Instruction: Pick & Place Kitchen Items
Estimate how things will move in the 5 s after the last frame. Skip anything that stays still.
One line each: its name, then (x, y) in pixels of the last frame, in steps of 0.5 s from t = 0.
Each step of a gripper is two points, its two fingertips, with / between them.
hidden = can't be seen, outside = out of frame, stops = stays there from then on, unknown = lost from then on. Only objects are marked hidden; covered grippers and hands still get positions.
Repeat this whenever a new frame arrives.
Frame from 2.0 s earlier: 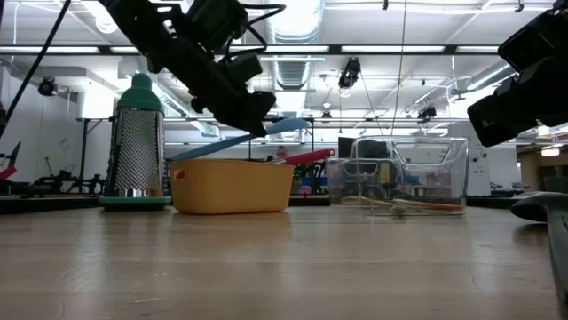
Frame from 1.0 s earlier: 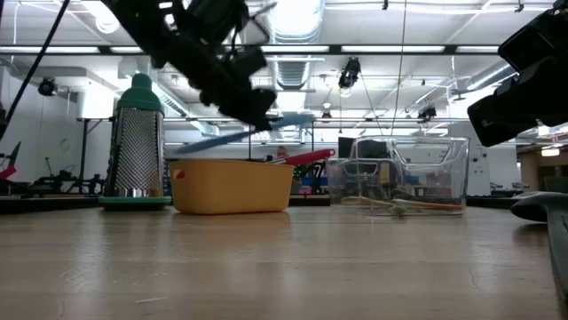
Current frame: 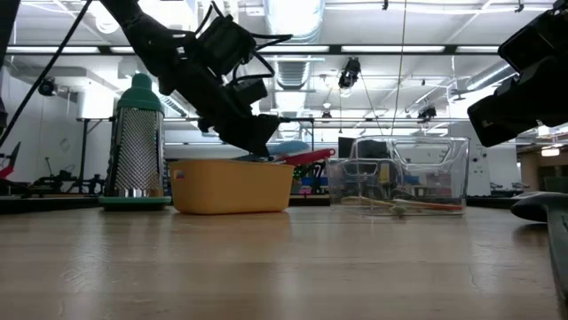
robot's left gripper: (261, 148)/(264, 149) (263, 151)/(267, 153) (261, 154)/(264, 155) (263, 156)/(267, 158) (258, 154)/(268, 157) (266, 107)/(278, 105) (271, 66)/(281, 54) (256, 26)/(256, 0) (245, 10)/outside (243, 2)/outside outside
robot's right gripper: (477, 113)/(476, 113) (477, 113)/(476, 113) (477, 113)/(476, 113) (477, 113)/(477, 113) (477, 113)/(476, 113) (477, 113)/(476, 113) (470, 66)/(469, 66) (452, 51)/(451, 52) (492, 126)/(468, 126) (563, 177)/(500, 173) outside/(515, 202)

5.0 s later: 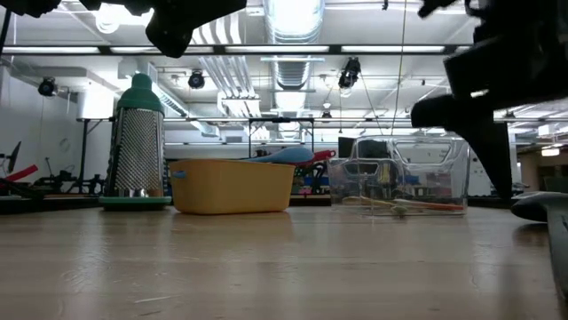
black serving spoon: (555, 224) (526, 226) (461, 230) (438, 222) (405, 184) (337, 132) (282, 110) (251, 107) (229, 148) (229, 156) (230, 155)
clear plastic pitcher: hidden hidden (566, 147) (563, 143) (559, 141) stops
robot's right gripper: outside/(515, 202) outside/(528, 230) (529, 232)/(510, 228) (511, 209)/(492, 205) (492, 179)/(477, 176) (408, 132)/(399, 129) (307, 114)/(303, 110) (286, 115)/(284, 111) (265, 148)/(262, 144) (266, 158)/(263, 154) (272, 162)/(265, 155)

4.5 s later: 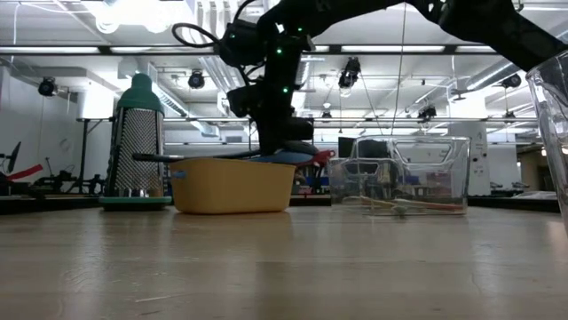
robot's left gripper: outside outside outside outside outside outside (182, 3)/(182, 2) (145, 34)/(144, 33) (134, 25)/(132, 23) (125, 13)/(124, 11) (126, 23)/(125, 22)
robot's right gripper: (266, 158)/(263, 154) (272, 162)/(265, 155) (283, 141)/(273, 133) (283, 97)/(280, 101) (278, 10)/(278, 10) outside (440, 3)/(440, 3) (471, 13)/(471, 13) (493, 4)/(493, 4) (496, 5)/(496, 5) outside

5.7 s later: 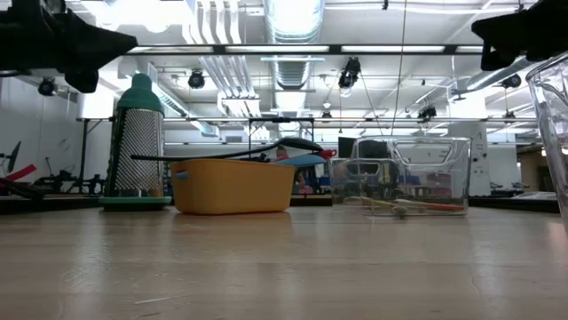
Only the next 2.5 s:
robot's right gripper: (475, 25)/(475, 25) (460, 35)/(460, 35) (459, 43)/(459, 43) (454, 53)/(454, 53) stops

